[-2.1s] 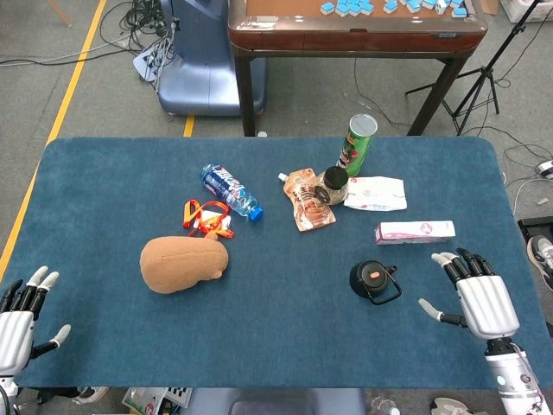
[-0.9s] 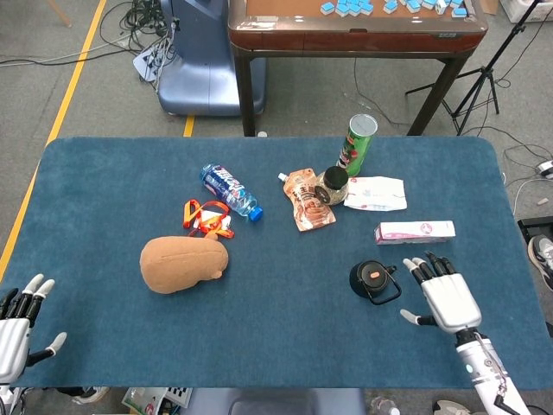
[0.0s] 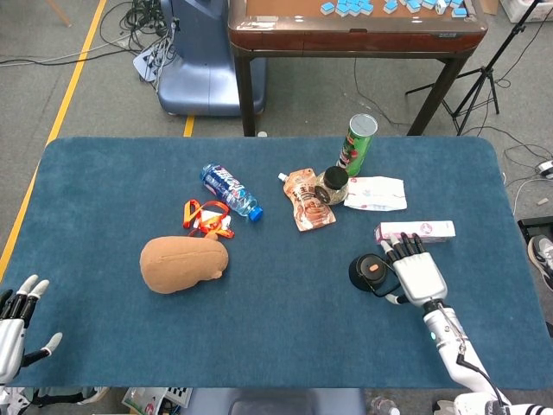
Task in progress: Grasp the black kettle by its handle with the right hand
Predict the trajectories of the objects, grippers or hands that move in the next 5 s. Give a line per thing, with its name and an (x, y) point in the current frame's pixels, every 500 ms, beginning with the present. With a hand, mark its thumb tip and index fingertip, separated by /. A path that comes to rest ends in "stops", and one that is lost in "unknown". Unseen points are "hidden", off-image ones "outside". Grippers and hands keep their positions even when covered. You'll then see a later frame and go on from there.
black kettle: (371, 274) (367, 266) (366, 265) (367, 265) (369, 264) (377, 262) (377, 262) (376, 262) (377, 263) (380, 270) (381, 288)
right robot hand: (386, 296)/(382, 242) (382, 290)/(374, 237) (374, 307)/(363, 254) (358, 327)/(340, 274) (375, 327)/(357, 274) (389, 315)/(377, 261) (381, 307)/(369, 252) (372, 293)/(361, 240) (365, 288)/(354, 238) (371, 299)/(358, 249) (364, 321)/(346, 270)

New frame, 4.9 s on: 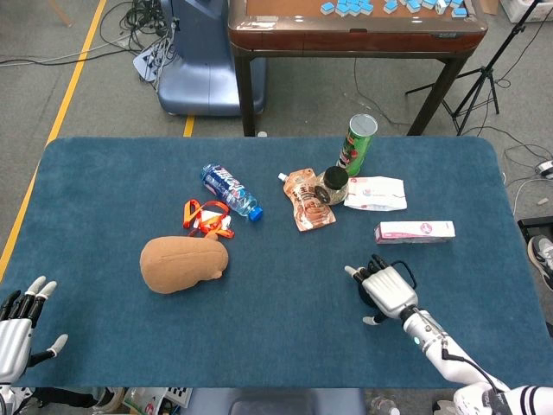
black kettle: (381, 288) (381, 290) (381, 290) (382, 290) (367, 288) (353, 291) (351, 291) (351, 291) (354, 299) (356, 304) (357, 307)
right robot hand: (364, 319)/(346, 268) (377, 319)/(359, 266) (399, 303)/(386, 249) (414, 285)/(400, 233) (395, 266)/(378, 216) (371, 258)/(354, 213) (371, 282)/(353, 230) (353, 295)/(335, 243) (350, 301)/(332, 248) (363, 327)/(339, 273) (372, 335)/(352, 288)

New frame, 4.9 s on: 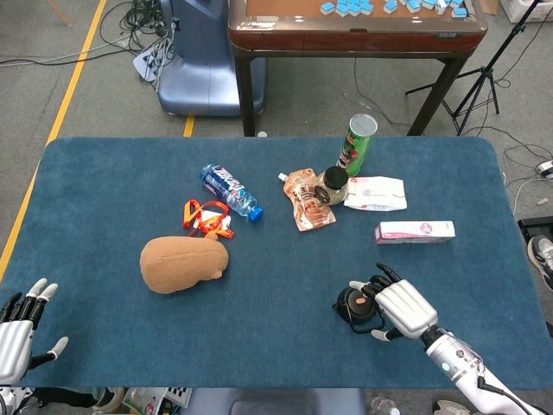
black kettle: (357, 307) (357, 307) (357, 307) (359, 308) (359, 308) (357, 309) (356, 313) (357, 314) (360, 314) (368, 314) (369, 305)
right robot hand: (372, 332)/(351, 284) (371, 346)/(354, 308) (372, 354)/(354, 319) (373, 359)/(358, 326) (374, 362)/(359, 330) (376, 365)/(360, 333) (375, 362)/(369, 342) (370, 351)/(374, 337) (359, 334)/(364, 314) (345, 317)/(365, 299) (346, 296)/(366, 287)

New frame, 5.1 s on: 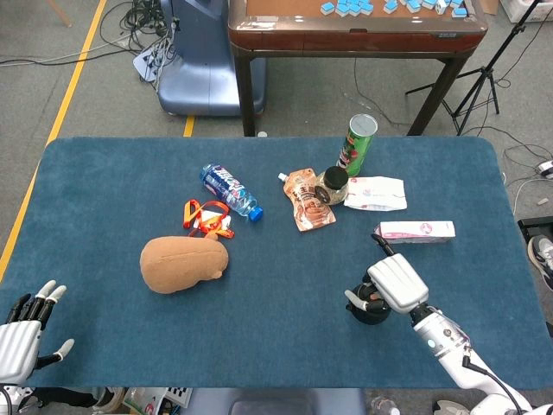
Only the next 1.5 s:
black kettle: (370, 303) (372, 293) (373, 284) (375, 287)
right robot hand: (347, 292)/(366, 284) (353, 283)/(364, 283) stops

